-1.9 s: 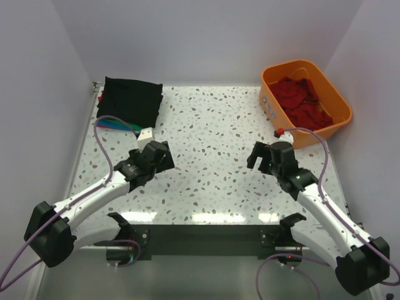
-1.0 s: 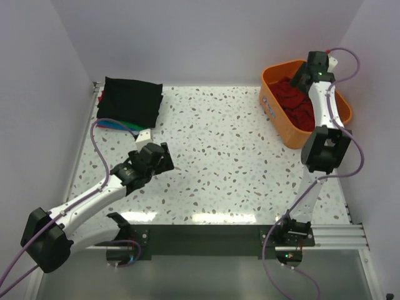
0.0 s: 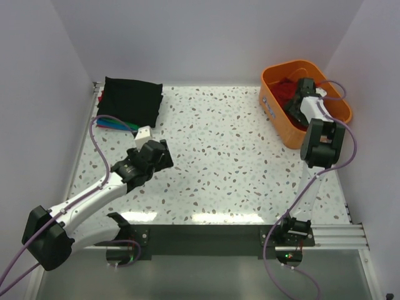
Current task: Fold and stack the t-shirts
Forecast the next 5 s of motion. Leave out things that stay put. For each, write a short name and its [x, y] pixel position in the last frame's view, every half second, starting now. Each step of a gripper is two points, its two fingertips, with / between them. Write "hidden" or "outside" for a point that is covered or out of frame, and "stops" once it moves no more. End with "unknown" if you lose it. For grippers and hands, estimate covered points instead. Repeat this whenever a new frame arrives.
red t-shirt: [299, 104] [296, 104] [240, 108] [200, 124] [207, 149] [211, 161] [208, 157] [203, 148] [200, 126] [189, 127] [200, 117]
robot's left gripper: [147, 163]/[168, 157] [144, 161]/[165, 155] [145, 158]/[167, 152] [136, 161]/[157, 152] [136, 173]/[157, 164] [166, 172]/[184, 167] [177, 171]/[177, 171] [160, 125]/[160, 125] [104, 81]/[104, 81] [122, 58]/[122, 58] [73, 75]/[73, 75]
robot's right gripper: [290, 114]/[302, 124] [298, 111]/[299, 112] [263, 54]/[264, 54] [230, 101]/[240, 100] [231, 152]/[253, 149] [210, 204]/[230, 195] [218, 205]/[220, 204] [248, 145]/[248, 145] [293, 91]/[293, 91] [267, 64]/[267, 64] [329, 73]/[329, 73]

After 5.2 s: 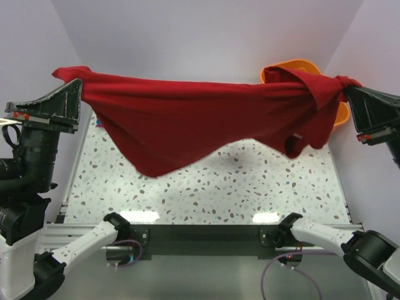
red t-shirt: [203, 113] [200, 154] [197, 177] [197, 177] [197, 178] [207, 169] [210, 159] stops
robot's left gripper: [78, 76]/[78, 76] [113, 74]/[113, 74] [129, 126]/[149, 117] [135, 141]/[154, 133] [148, 146]/[167, 140] [159, 132]/[177, 128] [163, 121]/[181, 118] [149, 128]/[170, 122] [126, 196]/[144, 182] [131, 206]/[149, 192] [135, 211]/[152, 196]
robot's right gripper: [346, 79]/[346, 79] [281, 61]/[281, 61] [230, 111]/[250, 108] [224, 128]/[245, 127] [222, 136]/[241, 136] [240, 129]/[259, 131] [241, 119]/[259, 121] [226, 121]/[247, 119] [237, 150]/[259, 150] [238, 149]/[260, 150] [240, 151]/[262, 152]

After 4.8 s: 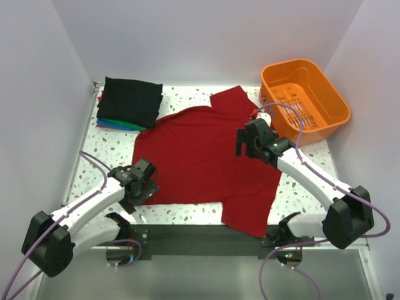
red t-shirt: [210, 159] [210, 159] [210, 159] [210, 159] [210, 160] [209, 158] [210, 148] [211, 140] stops
robot's left gripper: [135, 209]/[153, 194] [136, 210]/[149, 198] [143, 205]/[148, 200] [145, 201]/[145, 201] [144, 200]/[144, 200] [143, 200]/[143, 200] [146, 172]/[146, 172] [149, 148]/[149, 148] [138, 144]/[154, 133] [134, 155]/[152, 144] [134, 167]/[152, 157]
robot's right gripper: [239, 150]/[261, 151] [241, 151]/[263, 152] [249, 149]/[271, 152] [233, 187]/[255, 181] [242, 234]/[258, 224] [250, 225]/[250, 225] [252, 176]/[252, 176] [250, 144]/[250, 144] [242, 128]/[252, 128] [233, 144]/[253, 143] [220, 150]/[238, 151]

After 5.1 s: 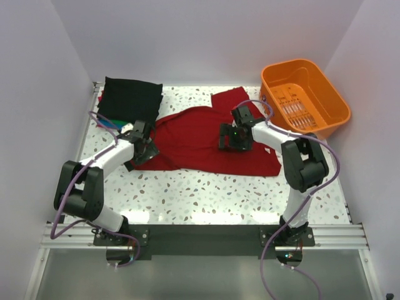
red t-shirt: [211, 139] [211, 139] [211, 139] [212, 149] [214, 166] stops
robot's left gripper: [134, 167]/[152, 156] [133, 168]/[151, 157] [140, 162]/[157, 151] [135, 178]/[153, 167] [135, 188]/[153, 176] [140, 156]/[158, 144] [143, 143]/[156, 135] [148, 139]/[148, 139] [148, 140]/[148, 140] [148, 140]/[148, 140] [147, 136]/[147, 136]
robot's right gripper: [219, 149]/[237, 150] [205, 118]/[222, 121] [229, 145]/[248, 147] [237, 170]/[256, 173] [243, 181]/[263, 185] [236, 153]/[257, 157] [236, 150]/[257, 153] [230, 126]/[251, 128] [226, 107]/[243, 108] [235, 112]/[243, 113] [245, 120]/[245, 120]

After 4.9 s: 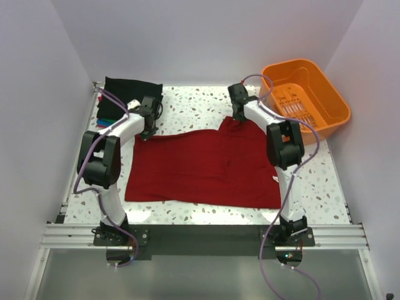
red t-shirt: [213, 167] [209, 172] [208, 177] stops
robot's left gripper: [147, 137]/[147, 137] [143, 139]/[143, 139] [139, 154]/[139, 154] [126, 168]/[143, 157] [130, 153]/[148, 141] [138, 160]/[156, 151] [137, 161]/[155, 151] [137, 161]/[154, 151] [136, 161]/[154, 152] [135, 162]/[153, 152] [141, 153]/[159, 144]
robot's right gripper: [243, 119]/[243, 119] [251, 130]/[251, 130] [249, 165]/[249, 165] [243, 186]/[253, 186] [227, 165]/[249, 166] [232, 190]/[251, 193] [221, 176]/[241, 177] [225, 172]/[238, 172] [228, 174]/[228, 174] [207, 195]/[222, 193] [235, 173]/[255, 178]

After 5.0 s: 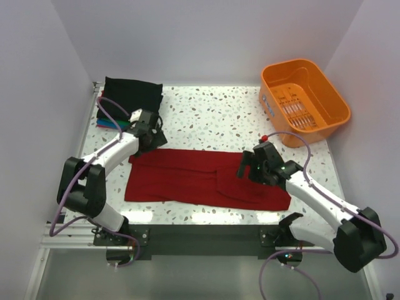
red t-shirt: [208, 179] [196, 169] [202, 148] [206, 151] [207, 152] [207, 152] [207, 152] [207, 154] [206, 146] [205, 132] [205, 128]
robot's left gripper: [142, 153]/[160, 144] [146, 171]/[165, 164] [188, 186]/[207, 179] [205, 199]/[225, 193] [192, 192]/[214, 189] [165, 212]/[183, 209] [183, 210]/[189, 209] [189, 212]/[189, 212] [190, 199]/[190, 199] [192, 152]/[192, 152] [185, 141]/[185, 141]
robot's right gripper: [236, 174]/[256, 179] [220, 151]/[239, 152] [197, 108]/[210, 106] [191, 101]/[204, 101] [199, 87]/[215, 87] [240, 177]/[257, 178] [237, 199]/[246, 199] [241, 204]/[241, 204] [240, 195]/[240, 195] [231, 146]/[231, 146] [228, 135]/[229, 135]

